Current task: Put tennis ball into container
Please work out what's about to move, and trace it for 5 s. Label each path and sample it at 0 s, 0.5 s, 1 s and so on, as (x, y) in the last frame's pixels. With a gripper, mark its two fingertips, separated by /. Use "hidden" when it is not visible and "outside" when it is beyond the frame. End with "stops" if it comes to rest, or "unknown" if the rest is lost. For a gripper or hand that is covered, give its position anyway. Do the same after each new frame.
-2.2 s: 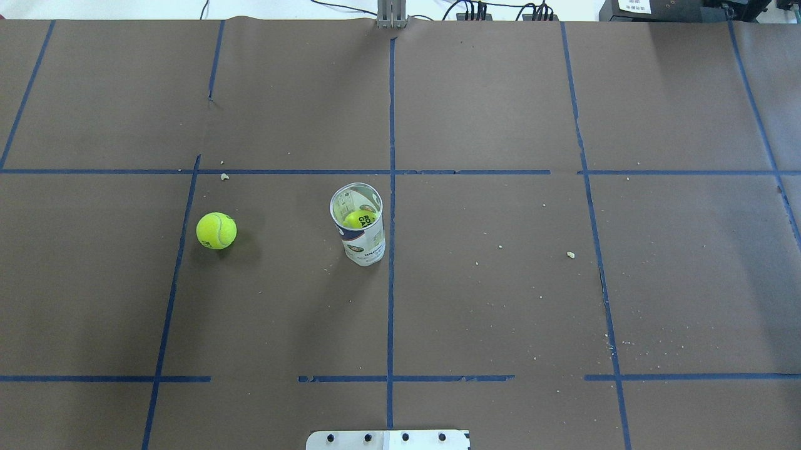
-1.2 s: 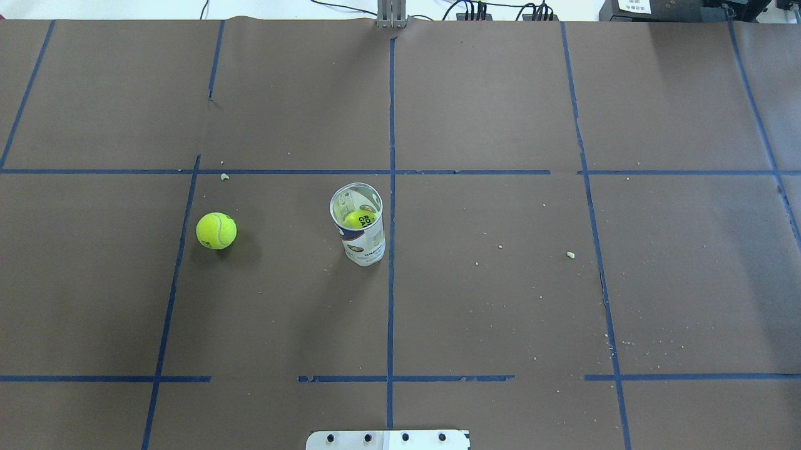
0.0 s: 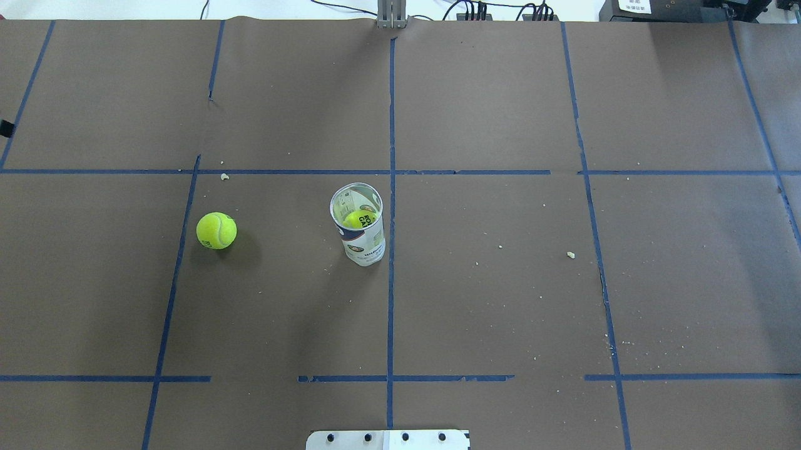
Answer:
yellow tennis ball: (217, 230) (217, 230) (217, 230) (217, 230) (217, 230) (221, 229) (217, 218) (215, 192) (287, 167) (345, 179) (357, 192)
robot's left gripper: outside/(33, 132) (125, 158)/(174, 159) (180, 194)/(226, 191) (191, 211)/(236, 208) (199, 227)/(244, 225) (210, 228)/(241, 226) (203, 216)/(237, 213) (189, 177)/(231, 167) (274, 175)/(315, 157) (334, 193)/(372, 174) (334, 196)/(373, 176)

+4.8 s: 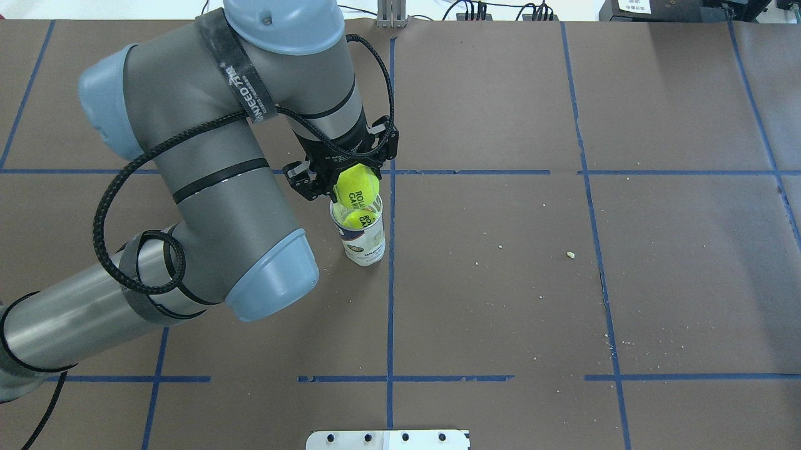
yellow tennis ball: (357, 186) (357, 200) (357, 206) (357, 211) stops
robot's left gripper: (335, 195)/(373, 176) (330, 197)/(378, 173) (313, 203)/(371, 178) (236, 175)/(296, 167) (97, 120)/(153, 128) outside outside outside outside stops

